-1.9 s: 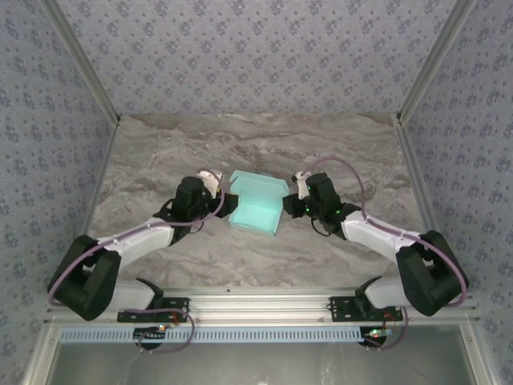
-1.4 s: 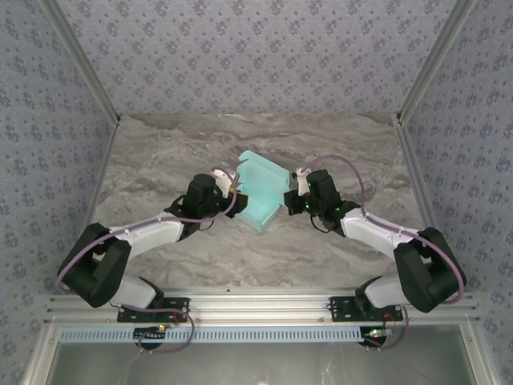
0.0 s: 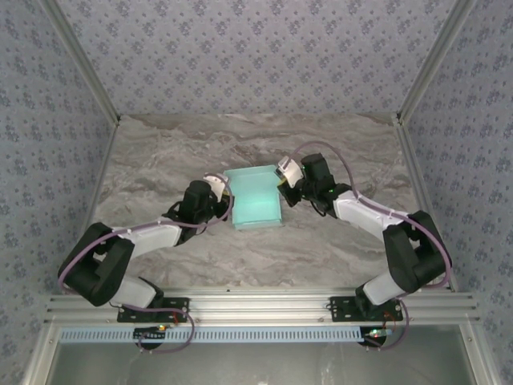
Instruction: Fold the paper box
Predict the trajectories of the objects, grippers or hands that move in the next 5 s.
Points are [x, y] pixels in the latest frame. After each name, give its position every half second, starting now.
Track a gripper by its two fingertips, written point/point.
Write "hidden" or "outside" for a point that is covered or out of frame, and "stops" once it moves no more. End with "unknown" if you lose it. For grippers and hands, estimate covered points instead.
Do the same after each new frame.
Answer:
mint green paper box: [255, 197] [253, 197] [254, 198] [258, 197] [259, 200] [259, 205] [267, 203] [273, 195] stops
robot's left gripper: [231, 196]/[233, 197] [231, 195]/[231, 195] [235, 195]/[235, 195] [236, 195]/[236, 195] [238, 197]/[238, 197] [241, 199]/[241, 199] [245, 200]/[245, 200] [247, 193]/[247, 193] [236, 179]/[257, 187] [203, 182]/[219, 163] [238, 180]/[243, 161]
robot's right gripper: [278, 186]/[279, 186] [277, 190]/[277, 190] [278, 196]/[279, 195] [280, 187]/[281, 187] [280, 196]/[281, 196] [275, 203]/[282, 203] [277, 210]/[292, 210] [300, 191]/[317, 194] [320, 162]/[332, 182] [304, 153]/[313, 177] [294, 156]/[299, 176]

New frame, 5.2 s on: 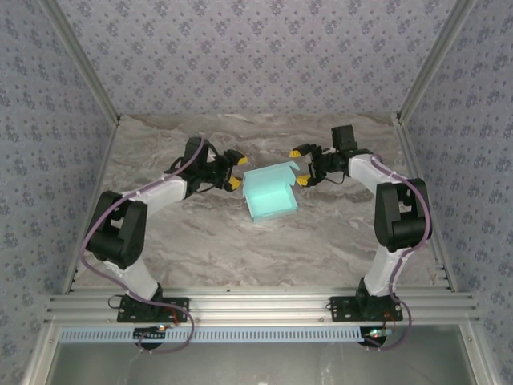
mint green paper box: [271, 192] [269, 202] [268, 203] [271, 203] [274, 203] [274, 203] [274, 202] [273, 204] [274, 206] [276, 207] [278, 208]
robot's left gripper: [242, 179]/[246, 161] [252, 182]/[256, 165] [239, 188]/[246, 164] [241, 208]/[251, 184] [247, 199]/[255, 176] [236, 205]/[247, 180] [249, 206]/[258, 181] [250, 206]/[257, 184] [253, 202]/[259, 183] [252, 202]/[259, 185] [242, 204]/[251, 186]
robot's right gripper: [291, 157]/[296, 177] [285, 166]/[290, 186] [285, 166]/[291, 188] [286, 170]/[292, 190] [281, 172]/[289, 192] [297, 156]/[307, 177] [280, 170]/[290, 186] [277, 176]/[286, 190] [282, 186]/[293, 200] [284, 192]/[295, 206] [289, 190]/[303, 207]

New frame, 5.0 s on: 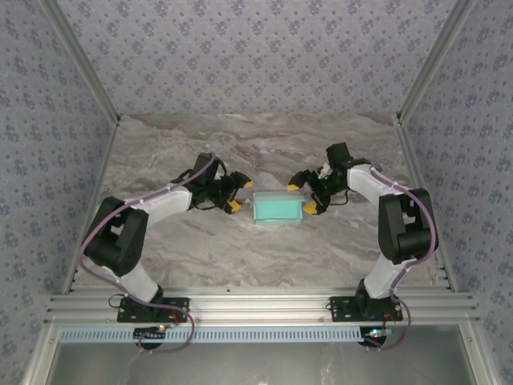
robot's left gripper: [241, 204]/[250, 186] [247, 189]/[263, 180] [240, 213]/[258, 209] [241, 211]/[257, 208] [249, 210]/[257, 208] [249, 208]/[253, 206] [249, 206]/[252, 205] [248, 206]/[251, 205] [235, 202]/[244, 198] [242, 186]/[258, 210] [267, 205]/[271, 231]
robot's right gripper: [289, 190]/[303, 208] [297, 195]/[315, 208] [300, 208]/[319, 215] [302, 200]/[320, 205] [293, 206]/[310, 215] [293, 200]/[308, 210] [289, 204]/[303, 215] [282, 200]/[292, 212] [281, 201]/[286, 209] [290, 199]/[295, 209] [297, 204]/[301, 215]

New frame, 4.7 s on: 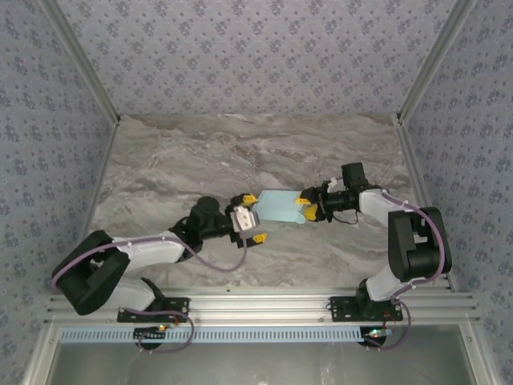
mint green paper box: [280, 206] [284, 208] [283, 208] [284, 211] [271, 215] [261, 221] stops
robot's left gripper: [257, 203]/[265, 233] [271, 198]/[276, 220] [274, 204]/[276, 219] [270, 208]/[271, 219] [263, 208]/[263, 221] [255, 215]/[256, 227] [256, 210]/[257, 233] [250, 183]/[259, 213] [225, 194]/[243, 216] [221, 193]/[235, 219] [224, 202]/[233, 228]
robot's right gripper: [295, 202]/[299, 212] [298, 204]/[301, 214] [296, 203]/[299, 214] [293, 203]/[299, 219] [295, 202]/[307, 219] [296, 199]/[309, 211] [292, 205]/[307, 211] [291, 203]/[310, 199] [282, 217]/[299, 202] [268, 216]/[268, 185] [261, 227]/[257, 201]

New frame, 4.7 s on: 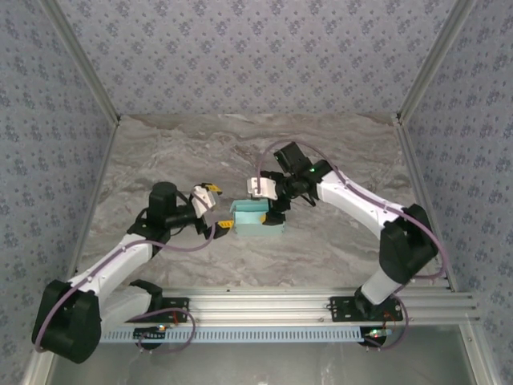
mint green paper box: [259, 217] [263, 218] [267, 220] [272, 221] [278, 229] [279, 228] [281, 228] [281, 226] [280, 223] [279, 219] [277, 215]
robot's left gripper: [221, 194]/[233, 221] [226, 201]/[234, 226] [233, 204]/[239, 230] [239, 200]/[247, 228] [253, 207]/[259, 235] [262, 226]/[264, 243] [264, 228]/[266, 240] [259, 220]/[261, 231] [261, 219]/[263, 231] [261, 216]/[263, 228] [262, 213]/[265, 225]
robot's right gripper: [261, 219]/[259, 189] [261, 232]/[257, 206] [265, 225]/[263, 211] [278, 225]/[276, 211] [286, 233]/[284, 220] [285, 240]/[283, 226] [283, 238]/[284, 217] [302, 219]/[310, 206] [303, 216]/[308, 211] [302, 211]/[304, 209] [304, 205]/[305, 205]

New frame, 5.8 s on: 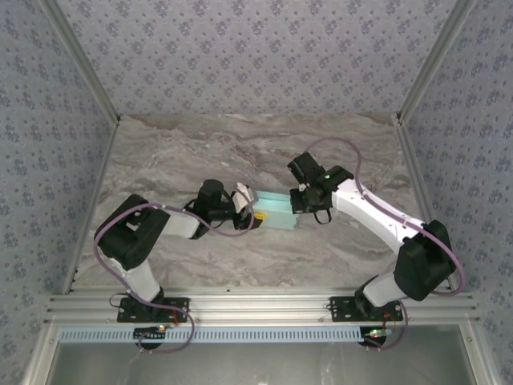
robot's left gripper: [260, 202]/[266, 216] [263, 208]/[269, 221] [263, 207]/[269, 221] [263, 207]/[269, 221] [260, 204]/[266, 220] [252, 191]/[264, 215] [214, 186]/[238, 194] [235, 203]/[249, 206] [243, 204]/[251, 207] [248, 206]/[250, 206] [248, 206]/[249, 207]

